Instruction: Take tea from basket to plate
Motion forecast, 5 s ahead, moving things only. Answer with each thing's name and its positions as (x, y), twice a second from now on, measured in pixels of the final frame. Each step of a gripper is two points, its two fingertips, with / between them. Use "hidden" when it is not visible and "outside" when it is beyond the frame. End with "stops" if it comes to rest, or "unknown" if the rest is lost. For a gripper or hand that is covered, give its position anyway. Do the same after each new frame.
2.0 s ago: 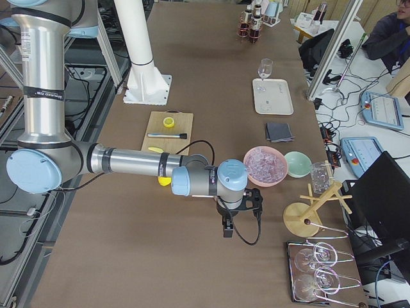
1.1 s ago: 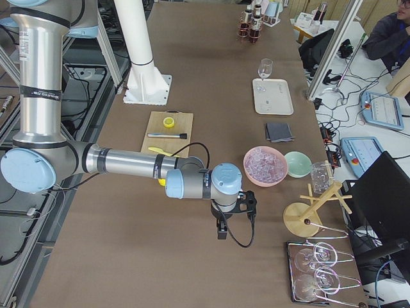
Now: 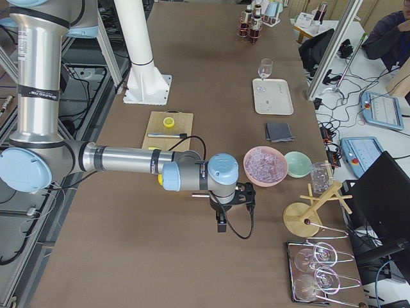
robot's right gripper: (220, 204)/(221, 227) (221, 199)/(222, 222) (224, 190)/(226, 212) (228, 175)/(232, 195) (233, 156)/(240, 175) (237, 143)/(245, 160) (232, 124)/(242, 140) (228, 105)/(239, 119) (224, 94)/(235, 107) (222, 97)/(233, 110) (221, 102)/(233, 114)

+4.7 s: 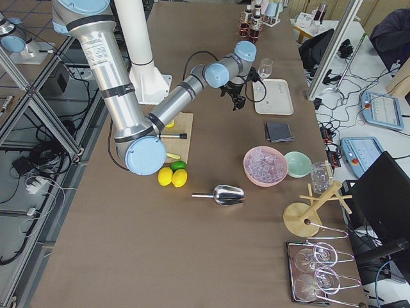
dark tea bottle: (255, 26) (255, 20) (253, 25) (250, 36) (241, 50) (232, 63) (230, 70) (229, 74) (230, 77) (230, 79) (229, 82)
copper wire basket: (250, 26) (248, 19) (245, 24) (240, 35) (231, 47) (222, 60) (220, 66) (219, 71) (220, 73) (221, 75) (220, 78)
dark tea bottle: (245, 22) (243, 15) (239, 20) (234, 30) (225, 43) (217, 56) (214, 63) (214, 68) (215, 70) (216, 72) (214, 74)
dark tea bottle: (256, 19) (255, 12) (251, 15) (246, 23) (238, 36) (230, 49) (228, 57) (227, 61) (228, 63) stops
robot's left gripper: outside outside outside outside (235, 10)/(239, 10) (225, 24)/(229, 24) (222, 33)/(226, 34) (223, 39)/(227, 39) (225, 42)/(228, 42) stops

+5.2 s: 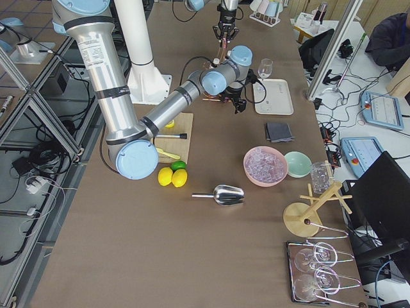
robot's right gripper: (222, 100)/(235, 112) (225, 101)/(238, 112) (226, 99)/(240, 109) (233, 95)/(247, 104) (233, 85)/(248, 95) (232, 79)/(246, 89) (227, 72)/(240, 82) (221, 66)/(235, 75) (222, 62)/(234, 70) (223, 64)/(236, 71) (223, 66)/(233, 72)

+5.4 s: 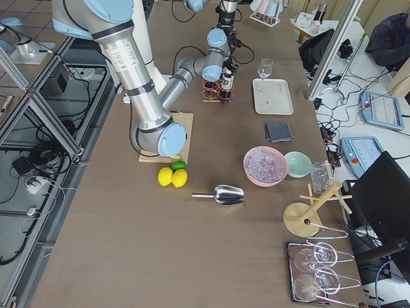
dark tea bottle: (226, 87) (226, 87) (226, 87) (226, 87) (226, 86) (225, 85) (224, 83) (223, 82) (225, 81) (231, 72) (236, 63)
robot's right gripper: (223, 67)/(233, 72) (225, 69)/(233, 74) (226, 69)/(234, 73) (226, 68)/(233, 73) (227, 69)/(233, 73) (226, 69)/(231, 72) (224, 67)/(228, 69) (223, 65)/(227, 67) (227, 63)/(232, 65) (231, 58)/(236, 61) (236, 46)/(242, 49)

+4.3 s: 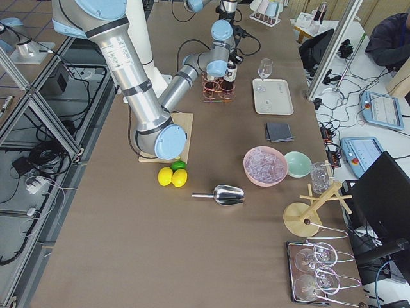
dark tea bottle: (229, 76) (234, 67) (242, 61) (254, 61) (267, 67) (276, 73) (279, 77) (281, 81) (278, 83) (276, 87) (275, 90)
copper wire basket: (219, 81) (219, 81) (219, 81) (219, 80) (225, 70) (231, 57) (236, 41) (237, 28) (233, 23) (243, 21) (252, 18)
dark tea bottle: (211, 76) (211, 76) (211, 76) (212, 75) (218, 65) (224, 52) (229, 36) (231, 24) (228, 20) (237, 18) (246, 16)
dark tea bottle: (224, 67) (224, 67) (224, 67) (225, 67) (230, 57) (236, 45) (241, 29) (243, 18) (242, 18) (250, 17) (259, 16)
robot's left gripper: (220, 46)/(224, 47) (220, 46)/(224, 47) (220, 46)/(224, 46) (220, 46)/(224, 46) (224, 36)/(228, 36) (229, 18)/(232, 18) (236, 1)/(240, 1) outside outside outside outside
robot's right gripper: (229, 61)/(234, 63) (234, 52)/(239, 55) (241, 40)/(246, 43) (255, 40)/(260, 43) (271, 47)/(277, 50) (282, 57)/(287, 60) (286, 62)/(291, 65) (282, 64)/(287, 67) (278, 71)/(283, 73) (277, 74)/(282, 77) (275, 74)/(281, 77)

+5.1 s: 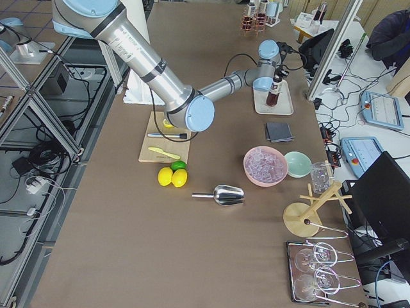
copper wire basket: (254, 18) (256, 21) (257, 24) (256, 26) stops
robot's right gripper: (275, 74)/(280, 77) (271, 69)/(283, 75) (268, 64)/(283, 71) (268, 62)/(282, 69) (264, 73)/(279, 82) (259, 102)/(271, 115) (251, 139)/(260, 154) (239, 172)/(244, 192) (229, 188)/(232, 210) (223, 199)/(225, 221) (221, 203)/(222, 225)

